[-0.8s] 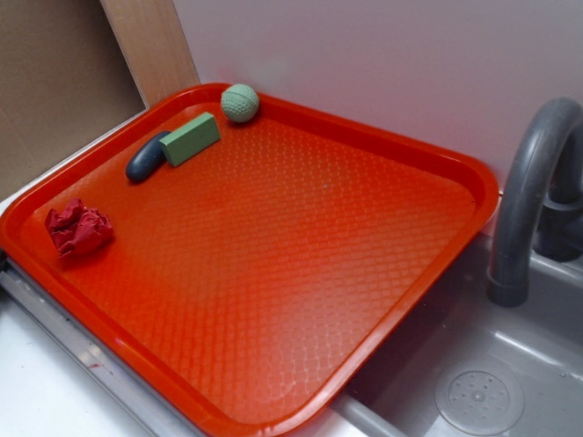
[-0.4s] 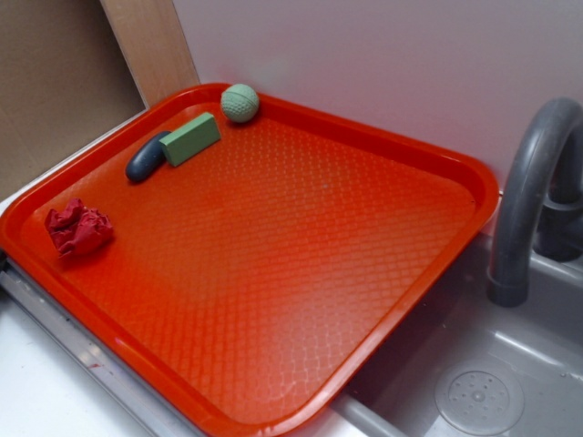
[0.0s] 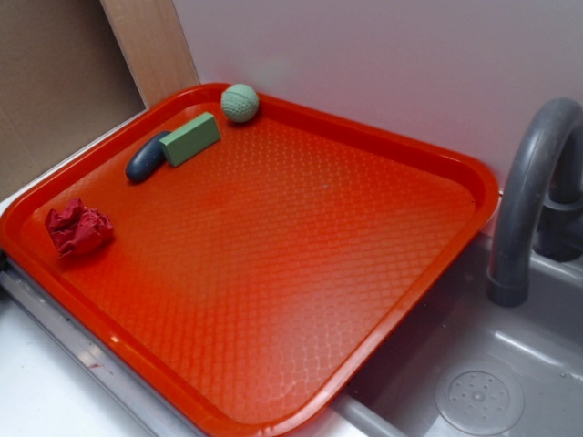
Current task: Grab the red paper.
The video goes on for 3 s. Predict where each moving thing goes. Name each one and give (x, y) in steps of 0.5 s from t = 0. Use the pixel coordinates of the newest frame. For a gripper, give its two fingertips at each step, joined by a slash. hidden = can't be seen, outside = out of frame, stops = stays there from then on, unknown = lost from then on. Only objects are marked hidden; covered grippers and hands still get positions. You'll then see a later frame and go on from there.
crumpled red paper: (78, 229) (78, 229) (78, 229) (77, 231) (59, 190) (32, 129) (4, 68)
robot's right gripper: outside (6, 134)/(41, 147) (47, 205)/(80, 220) (72, 233)/(103, 249) (71, 234)/(92, 246) (31, 138)/(52, 149) outside

